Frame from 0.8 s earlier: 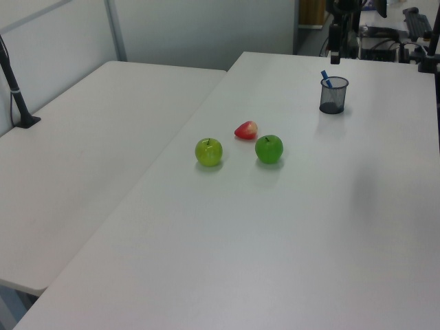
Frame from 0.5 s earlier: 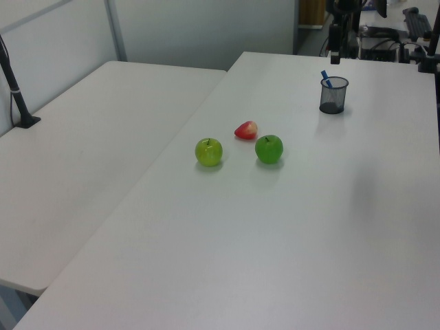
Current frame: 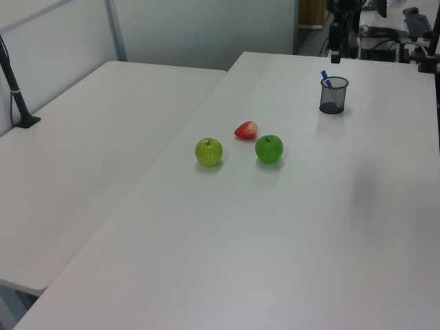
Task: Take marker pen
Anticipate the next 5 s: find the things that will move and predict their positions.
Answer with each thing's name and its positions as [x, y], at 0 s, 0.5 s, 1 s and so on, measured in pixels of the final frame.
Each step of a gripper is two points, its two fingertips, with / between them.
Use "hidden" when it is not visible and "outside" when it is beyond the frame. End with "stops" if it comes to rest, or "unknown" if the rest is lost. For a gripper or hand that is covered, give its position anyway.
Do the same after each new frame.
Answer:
blue and white marker pen: [331, 89] [331, 89] [331, 89] [331, 89] [331, 89] [331, 89] [331, 89] [332, 89] [333, 89] [333, 87] [333, 66]
gripper: [343, 46]/[335, 62] [351, 40]/[341, 53] [357, 36]/[345, 48] [350, 36]/[336, 48] [342, 45]/[327, 57] [333, 59]/[319, 70] [327, 70]/[318, 77] [325, 73]/[320, 77] [323, 74]/[321, 76] [323, 73]/[320, 75] [323, 51]/[320, 53]

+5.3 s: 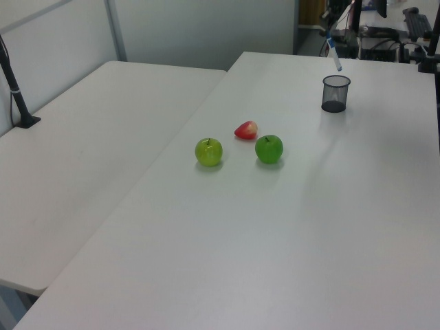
blue and white marker pen: [333, 52] [334, 49] [329, 77] [334, 106] [335, 140] [335, 160] [330, 169] [324, 179] stops
gripper: [325, 32]/[322, 34] [325, 26]/[322, 28] [314, 58]/[312, 60] [313, 92]/[312, 94] [312, 129]/[310, 132] [312, 151]/[311, 154] [309, 156]/[308, 159] [309, 152]/[306, 161] [309, 145]/[304, 161] [303, 114]/[296, 129] [334, 57]/[325, 70]

